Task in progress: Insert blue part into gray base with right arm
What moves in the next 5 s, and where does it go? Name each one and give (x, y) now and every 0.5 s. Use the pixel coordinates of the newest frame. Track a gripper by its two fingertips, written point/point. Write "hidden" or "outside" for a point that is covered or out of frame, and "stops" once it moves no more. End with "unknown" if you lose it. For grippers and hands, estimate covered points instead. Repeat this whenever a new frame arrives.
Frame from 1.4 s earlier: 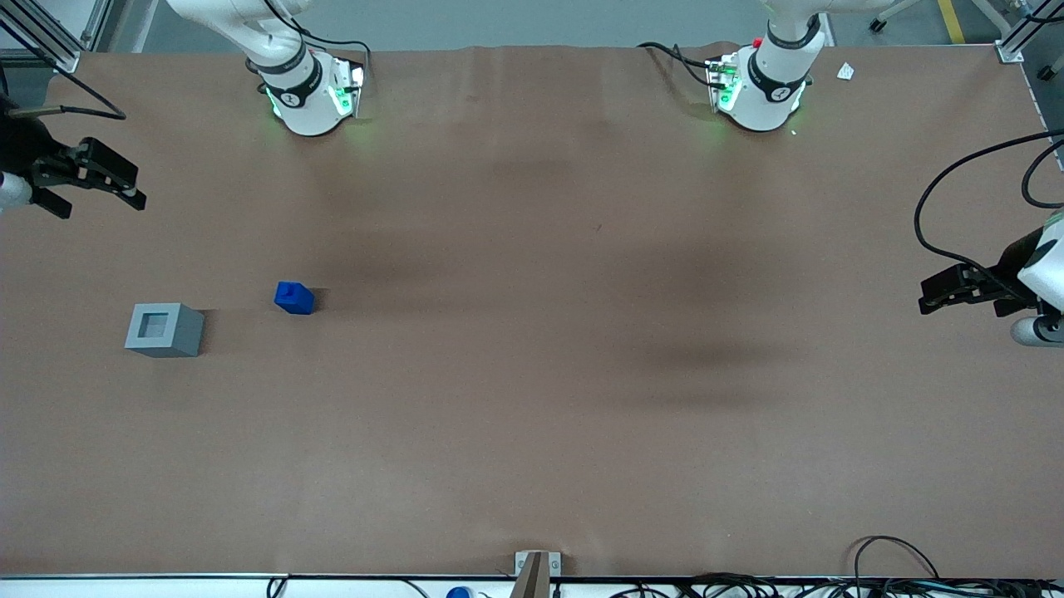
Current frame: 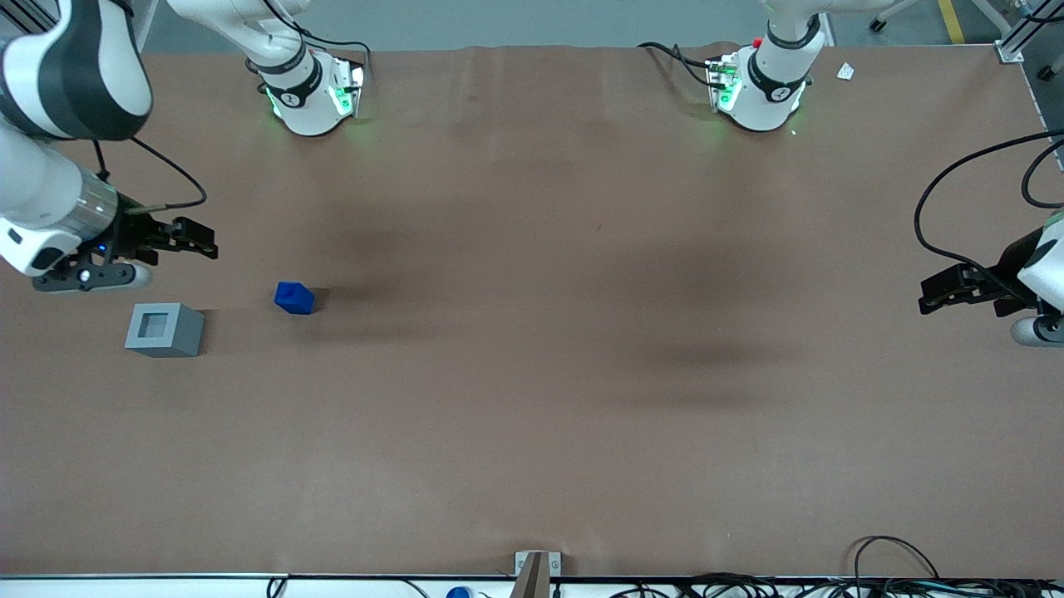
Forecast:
blue block part: (294, 297) (294, 297) (294, 297) (294, 297) (294, 299) (290, 302) (240, 305) (182, 309) (126, 312) (133, 312) (136, 312)
gripper: (161, 260)/(215, 254) (204, 277)/(250, 273) (236, 286)/(276, 282) (265, 295)/(299, 292) (276, 294)/(307, 292) (278, 296)/(300, 295) (212, 290)/(236, 289) (136, 294)/(162, 291) (106, 306)/(133, 305) (113, 306)/(138, 306) (115, 305)/(140, 305)

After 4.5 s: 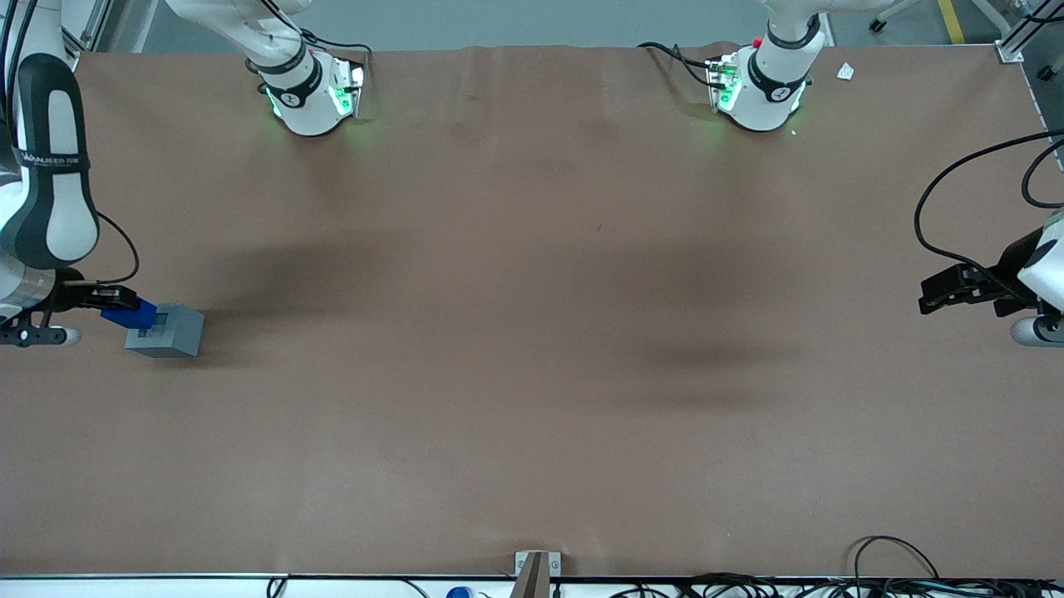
gripper: (113, 306)/(138, 306) (115, 305)/(140, 305) (120, 308)/(144, 309) (124, 310)/(148, 310) (123, 313)/(147, 312) (123, 315)/(147, 314) (135, 318)/(159, 316) (119, 321)/(162, 316) (83, 302)/(131, 295) (106, 271)/(156, 267) (97, 219)/(158, 216)

